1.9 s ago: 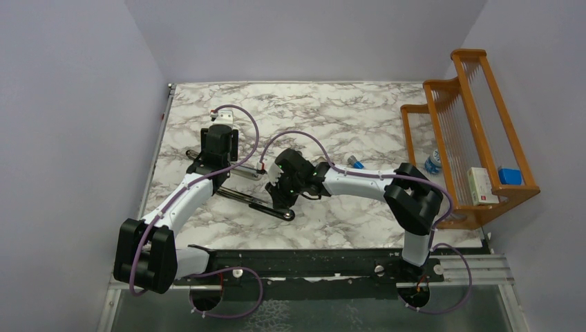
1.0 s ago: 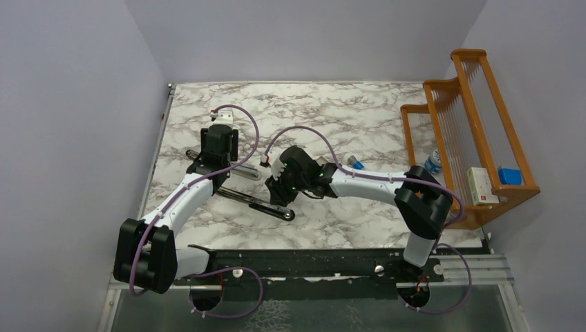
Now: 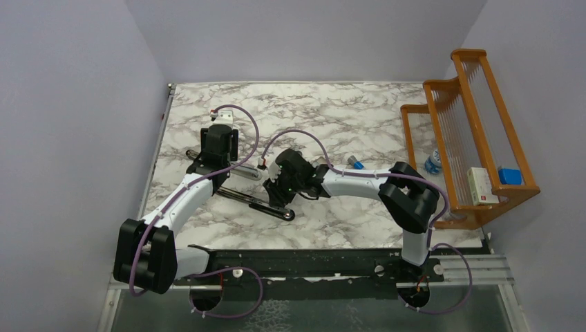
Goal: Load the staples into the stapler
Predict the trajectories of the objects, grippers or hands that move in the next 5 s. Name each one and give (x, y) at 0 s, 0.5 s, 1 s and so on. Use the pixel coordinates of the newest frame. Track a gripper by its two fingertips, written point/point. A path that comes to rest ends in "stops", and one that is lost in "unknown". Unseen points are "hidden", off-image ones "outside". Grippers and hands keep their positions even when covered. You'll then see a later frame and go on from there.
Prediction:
robot's left gripper: (211, 146)/(228, 146) (211, 146)/(228, 146) (211, 146)/(228, 146) (204, 145)/(228, 139) (202, 170)/(225, 155) (201, 181)/(221, 164) (209, 191)/(226, 172) (223, 201)/(232, 179) (228, 199)/(233, 177) (230, 194)/(232, 174) (229, 191)/(231, 171)
robot's right gripper: (270, 205)/(274, 199) (274, 206)/(278, 200) (279, 205)/(284, 199) (283, 213)/(287, 200) (289, 219)/(292, 209) (283, 214)/(286, 205) (282, 213)/(283, 209) (279, 211)/(280, 208) (278, 212)/(279, 209) (278, 211)/(278, 208) (272, 210)/(273, 206)

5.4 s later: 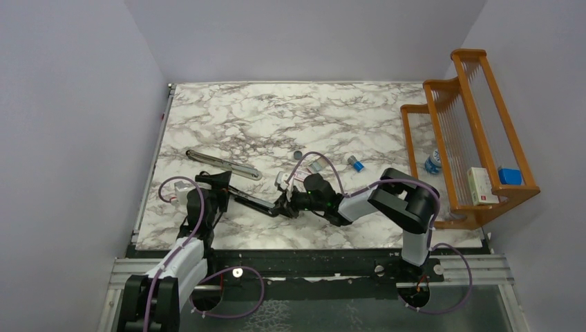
black stapler: (244, 196) (247, 197) (254, 200) (256, 203) (262, 204) (267, 205) stops
robot's left gripper: (229, 189)/(230, 171) (228, 186)/(237, 170) (229, 176)/(242, 165) (226, 170)/(243, 161) (223, 173)/(241, 162) (221, 173)/(240, 161) (225, 178)/(243, 166) (206, 164)/(223, 147) (199, 168)/(214, 149) stops
robot's right gripper: (270, 210)/(271, 207) (269, 209)/(270, 206) (268, 209)/(269, 206) (268, 209)/(268, 206) (272, 209)/(273, 206) (284, 215)/(287, 208) (286, 213)/(292, 202) (258, 186)/(265, 172) (249, 181)/(254, 169) (249, 176)/(254, 165) (245, 167)/(250, 153)

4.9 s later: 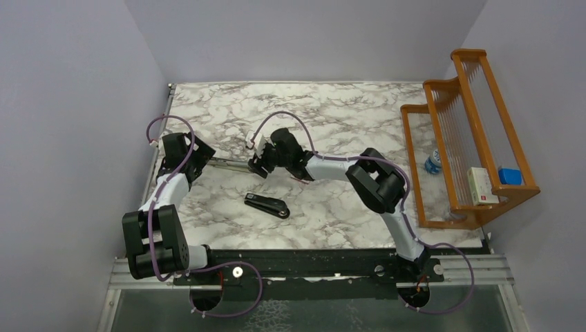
beige and black stapler: (225, 164) (226, 164) (227, 164) (231, 165) (234, 164) (236, 163) (238, 162) (242, 163) (245, 167) stops
robot's left gripper: (197, 168)/(212, 149) (196, 169)/(211, 150) (195, 172)/(209, 152) (210, 168)/(218, 148) (219, 160)/(224, 140) (218, 154)/(222, 135) (217, 144)/(223, 128) (220, 140)/(232, 127) (219, 136)/(233, 124) (214, 144)/(230, 130) (211, 156)/(231, 144)
robot's right gripper: (249, 171)/(254, 157) (244, 171)/(246, 163) (247, 168)/(248, 165) (252, 173)/(253, 170) (253, 172)/(255, 170) (254, 171)/(256, 169) (254, 171)/(255, 169) (254, 171)/(255, 169) (254, 175)/(257, 169) (259, 174)/(263, 164) (276, 190)/(281, 178)

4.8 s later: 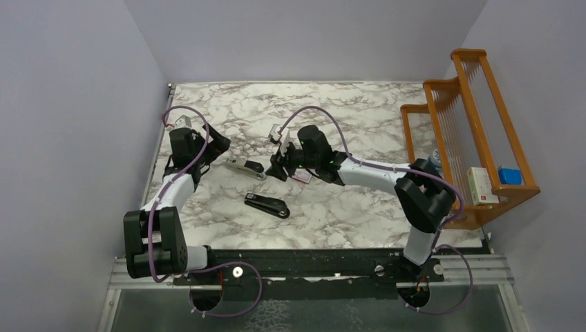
black stapler: (267, 205) (267, 205) (269, 206) (278, 211) (285, 215) (291, 218) (296, 220) (296, 218) (296, 210) (299, 200) (308, 198)
robot's left gripper: (211, 153)/(229, 140) (213, 150)/(235, 141) (216, 159)/(237, 150) (238, 153)/(258, 156) (277, 172)/(282, 195) (287, 194)/(286, 217) (287, 206)/(285, 223) (283, 208)/(282, 218) (283, 209)/(284, 215) (286, 204)/(289, 209) (300, 205)/(305, 208)
robot's right gripper: (265, 173)/(271, 162) (282, 213)/(286, 200) (276, 209)/(279, 202) (290, 212)/(292, 206) (301, 218)/(304, 212) (305, 221)/(309, 212) (304, 211)/(311, 198) (309, 202)/(319, 192) (315, 191)/(331, 187) (326, 185)/(340, 191) (327, 181)/(338, 193)

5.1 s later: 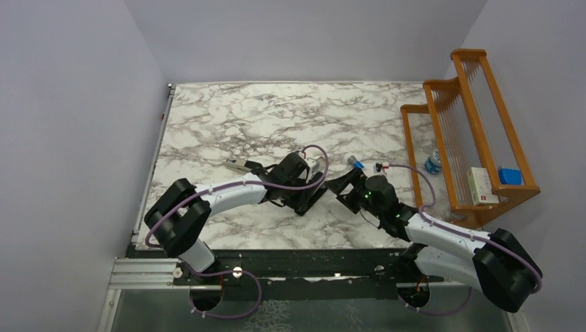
beige and black stapler: (246, 169) (246, 169) (246, 169) (246, 169) (246, 169) (246, 169) (246, 169) (246, 169) (246, 169) (246, 169) (260, 179)
robot's left gripper: (301, 206)/(306, 208) (303, 206)/(308, 209) (304, 206)/(309, 208) (301, 203)/(306, 206) (301, 207)/(306, 209) (299, 210)/(303, 213) (294, 202)/(306, 219) (270, 163)/(291, 178) (218, 145)/(246, 150) (214, 149)/(242, 153) (216, 157)/(244, 161)
robot's right gripper: (326, 182)/(337, 195) (316, 187)/(327, 203) (307, 179)/(315, 196) (304, 174)/(311, 190) (305, 180)/(310, 188) (318, 176)/(331, 189) (343, 163)/(361, 175) (323, 169)/(344, 168) (255, 167)/(264, 149) (248, 173)/(252, 160) (254, 172)/(256, 166)

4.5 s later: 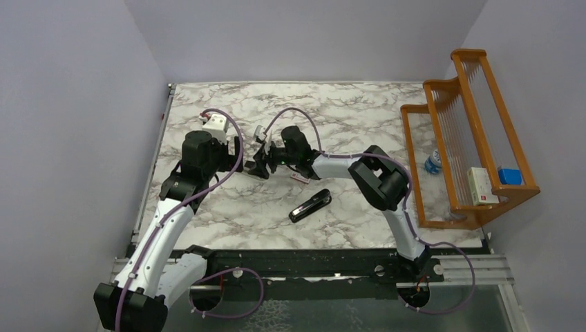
black stapler: (310, 205) (310, 205) (310, 205) (310, 205) (310, 205) (310, 205) (310, 205) (325, 198) (342, 188) stops
beige and black stapler: (246, 169) (260, 179) (274, 189) (281, 193) (284, 194) (283, 192) (279, 188) (279, 185) (281, 184) (286, 182) (292, 183)
robot's left gripper: (214, 149)/(242, 153) (217, 158)/(244, 162) (241, 163)/(263, 177) (265, 184)/(272, 208) (267, 187)/(271, 210) (272, 188)/(273, 197) (270, 189)/(272, 195) (261, 190)/(264, 195) (267, 191)/(270, 196) (278, 191)/(283, 194) (285, 200)/(290, 202)
robot's right gripper: (248, 173)/(252, 160) (255, 172)/(257, 166) (280, 188)/(280, 181) (286, 192)/(286, 186) (290, 192)/(293, 177) (305, 187)/(315, 176) (299, 211)/(304, 204) (281, 224)/(284, 220) (312, 200)/(319, 198) (303, 190)/(317, 195) (293, 189)/(309, 201)

